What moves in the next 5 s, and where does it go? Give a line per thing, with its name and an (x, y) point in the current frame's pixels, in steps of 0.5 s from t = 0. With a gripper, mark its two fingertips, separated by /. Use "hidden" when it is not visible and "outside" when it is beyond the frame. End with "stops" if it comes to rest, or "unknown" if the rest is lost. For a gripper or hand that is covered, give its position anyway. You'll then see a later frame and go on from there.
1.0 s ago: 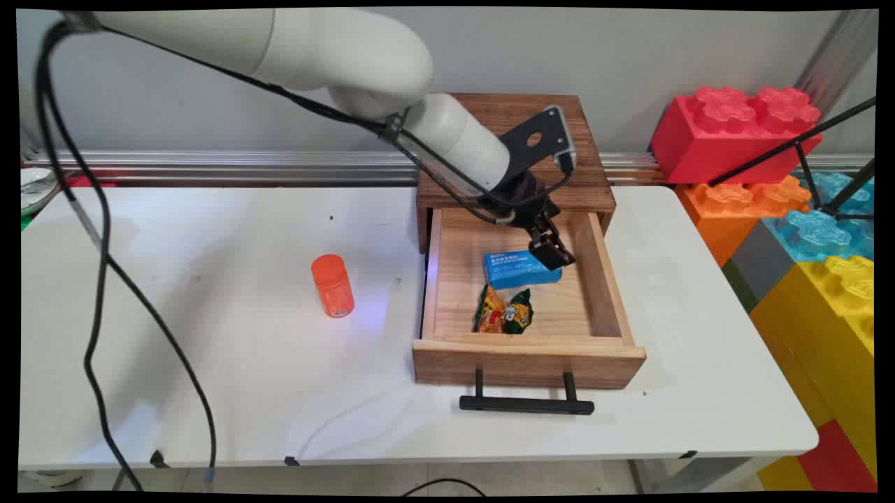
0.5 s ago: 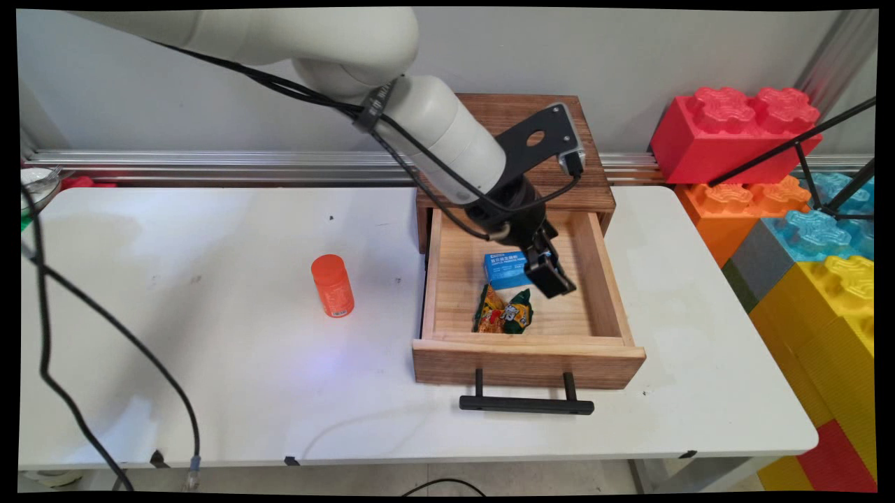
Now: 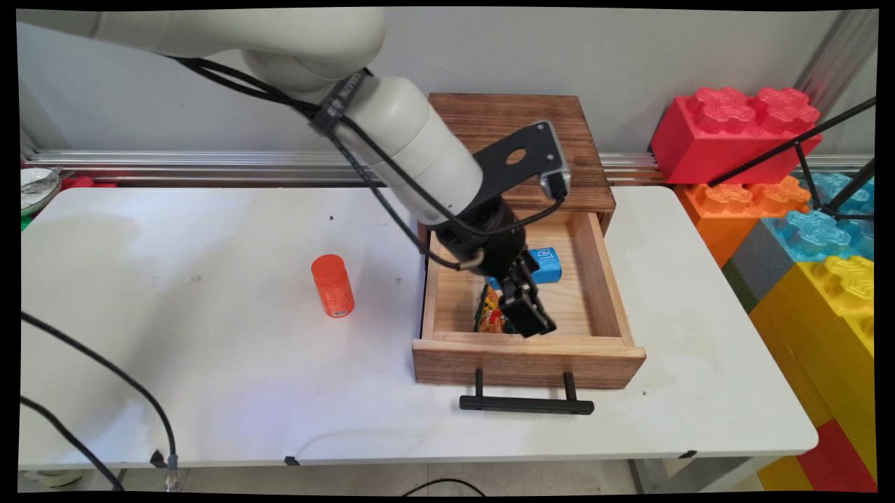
wooden drawer with black handle: (523, 305) (523, 305) (523, 305) (523, 305) (523, 305) (523, 305) (523, 304) (523, 297) (521, 279) (518, 255) (516, 233)
small blue box: (523, 268) (523, 268) (523, 268) (523, 268) (523, 268) (523, 268) (523, 267) (522, 261) (519, 246) (516, 224) (513, 205)
green and orange snack packet: (503, 312) (503, 312) (503, 312) (503, 312) (503, 312) (503, 312) (503, 311) (503, 304) (501, 285) (500, 257) (498, 233)
black robot gripper: (529, 335)/(551, 330) (497, 359)/(522, 352) (488, 365)/(514, 357) (481, 370)/(507, 361) (475, 376)/(500, 367) (478, 388)/(500, 378) (484, 389)/(502, 380) (488, 375)/(503, 367) (487, 348)/(502, 341) (487, 313)/(501, 306) (486, 280)/(501, 273)

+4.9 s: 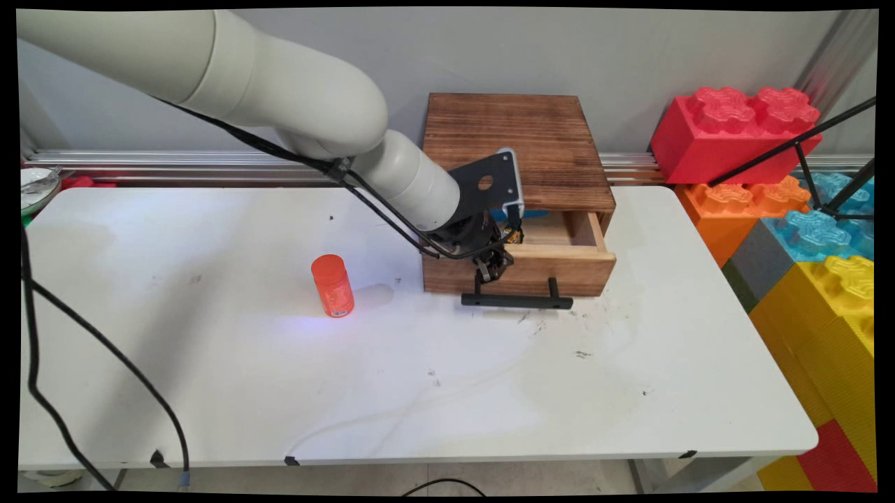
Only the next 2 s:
wooden drawer with black handle: (516, 235) (515, 221) (513, 211) stops
black robot gripper: (487, 282)/(501, 275) (486, 265)/(500, 259) (484, 254)/(498, 247) (484, 249)/(498, 242) (484, 244)/(498, 237)

